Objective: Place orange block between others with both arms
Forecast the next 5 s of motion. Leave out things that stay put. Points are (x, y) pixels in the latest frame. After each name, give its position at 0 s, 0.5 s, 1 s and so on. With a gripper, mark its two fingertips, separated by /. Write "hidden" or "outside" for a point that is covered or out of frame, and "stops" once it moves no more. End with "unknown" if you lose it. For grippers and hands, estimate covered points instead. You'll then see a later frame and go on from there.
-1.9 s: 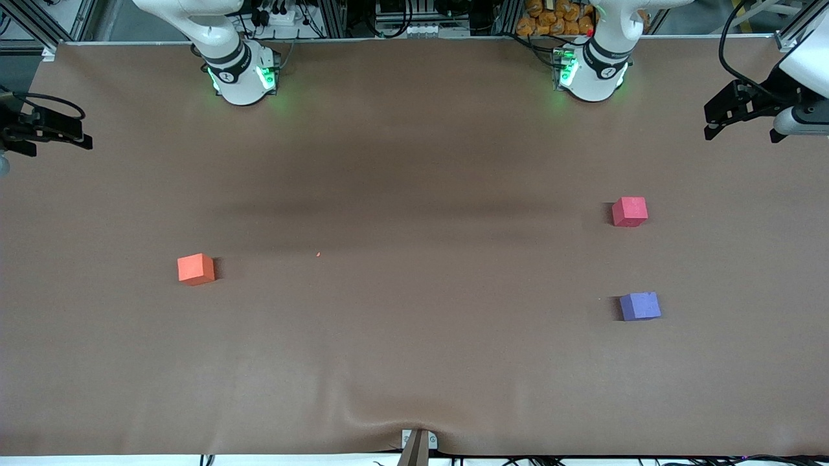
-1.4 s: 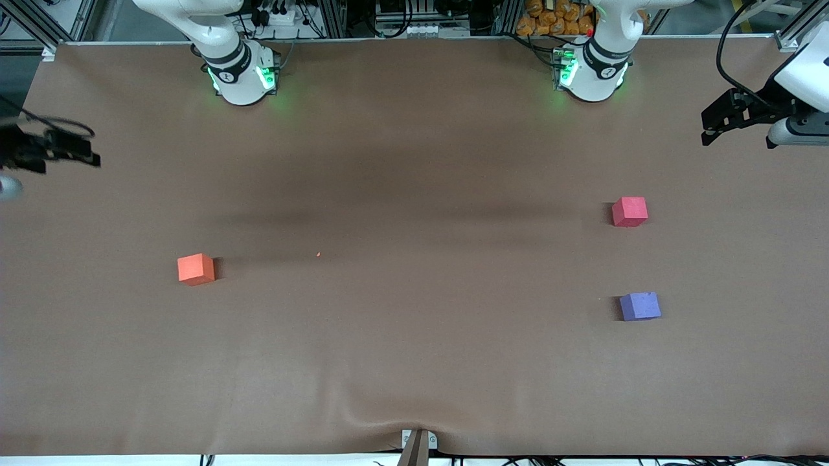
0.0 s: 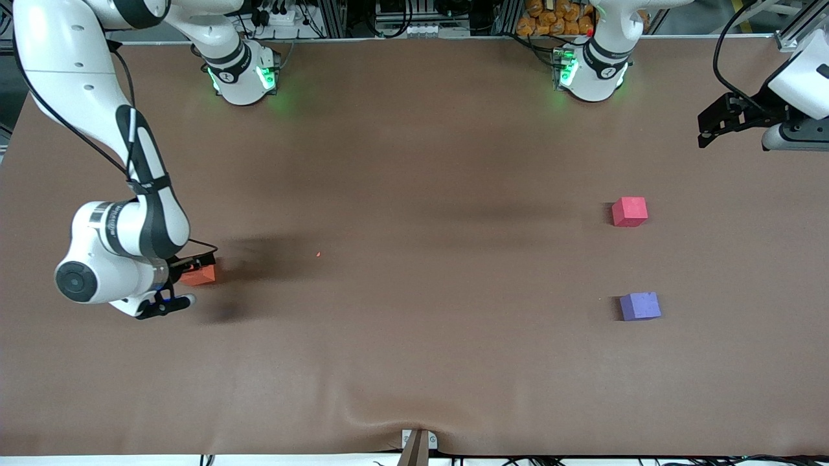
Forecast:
orange block: (196, 269) (196, 269) (196, 269) (195, 271) (194, 276) (227, 280) (357, 237) (430, 219) (460, 211) stops
robot's right gripper: (177, 269)/(210, 260) (178, 275)/(211, 265) (170, 275)/(203, 264) (173, 276)/(205, 265) (183, 276)/(203, 269) (208, 288)/(228, 281) (355, 237)/(375, 237) (425, 217)/(443, 218) (449, 210)/(467, 212) (450, 208)/(470, 207) (444, 218)/(476, 216)

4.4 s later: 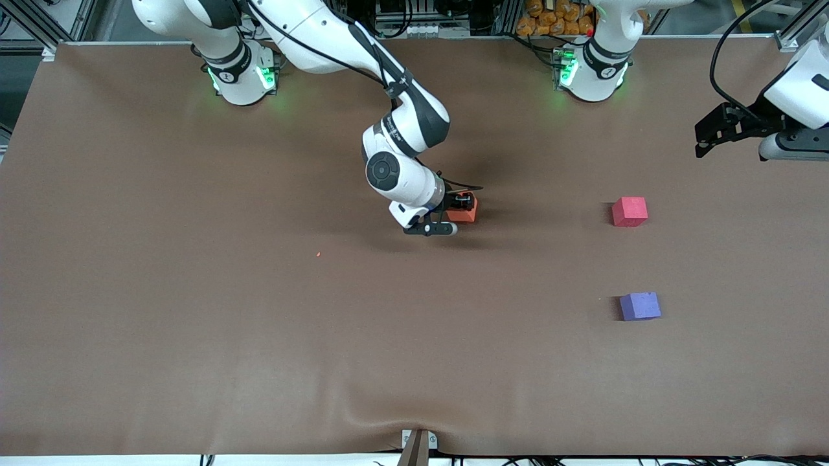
robot's left gripper: (700, 154)/(758, 156) (700, 154)/(758, 156) (699, 153)/(757, 156) (698, 153)/(756, 156) (698, 153)/(756, 156) (698, 153)/(756, 156) (696, 153)/(754, 156) (698, 153)/(757, 156) (703, 153)/(761, 156) (636, 162)/(689, 167) (504, 179)/(549, 183)
robot's right gripper: (451, 208)/(469, 207) (445, 217)/(477, 215) (373, 207)/(411, 202) (202, 174)/(246, 175) (76, 161)/(127, 156) (59, 162)/(111, 156) (53, 163)/(106, 156) (57, 163)/(109, 156) (60, 164)/(113, 156) stops

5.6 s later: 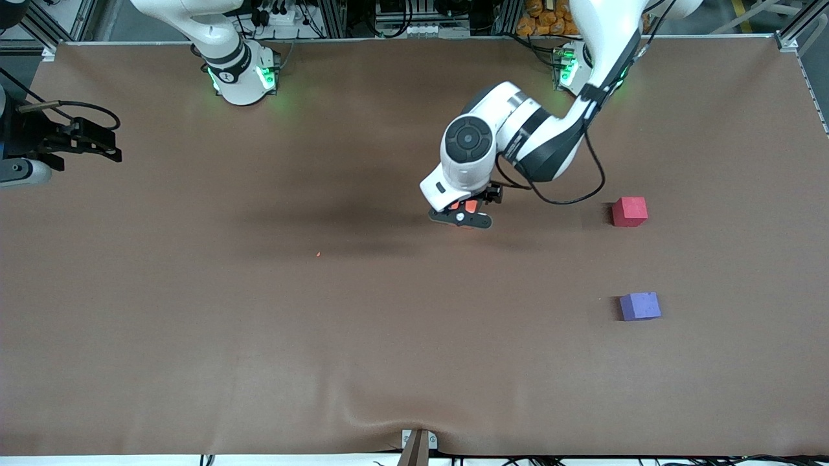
orange block: (462, 212) (462, 212) (462, 212) (476, 218) (537, 239) (610, 242) (628, 246) (631, 250) (634, 254) stops
robot's left gripper: (447, 193)/(484, 199) (446, 197)/(481, 202) (445, 204)/(477, 206) (452, 208)/(473, 208) (515, 235)/(537, 234) (615, 233)/(637, 233) (619, 241)/(640, 240) (628, 248)/(648, 246) (625, 249)/(645, 248) (625, 256)/(652, 254) (647, 270)/(690, 268)

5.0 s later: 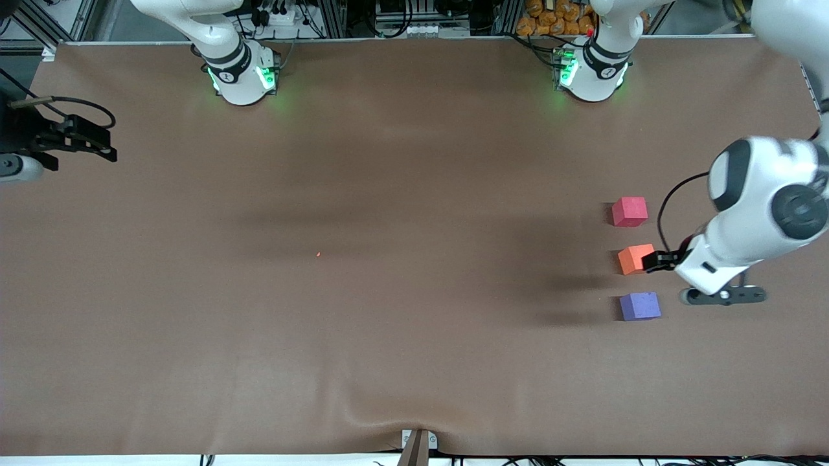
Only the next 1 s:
robot's left gripper: (650, 269)/(693, 267) (695, 231)/(750, 227) (705, 173)/(763, 166)
robot's right gripper: (59, 164)/(113, 156) (43, 135)/(99, 126) (42, 129)/(98, 121)

